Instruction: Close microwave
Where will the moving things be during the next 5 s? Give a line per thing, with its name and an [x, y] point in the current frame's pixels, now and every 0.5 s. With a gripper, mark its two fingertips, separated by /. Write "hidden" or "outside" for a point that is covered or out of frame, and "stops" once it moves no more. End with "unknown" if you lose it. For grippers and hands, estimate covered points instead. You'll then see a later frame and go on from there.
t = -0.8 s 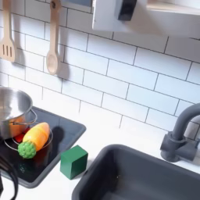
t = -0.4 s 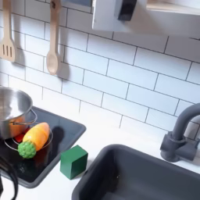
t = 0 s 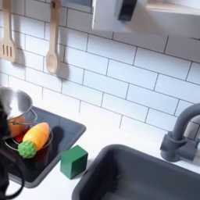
white microwave door: [146, 17] [146, 17] [146, 17] [146, 17] [146, 17] [146, 17] [146, 16] [147, 15] [148, 13] [148, 11] [149, 9]
black robot gripper: outside outside outside [33, 181]/[87, 198] [51, 168]/[104, 188] [73, 151]/[125, 172] [87, 134]/[136, 153] [88, 115]/[135, 130] [90, 97]/[134, 107] [94, 82]/[134, 90] [96, 72]/[135, 78]

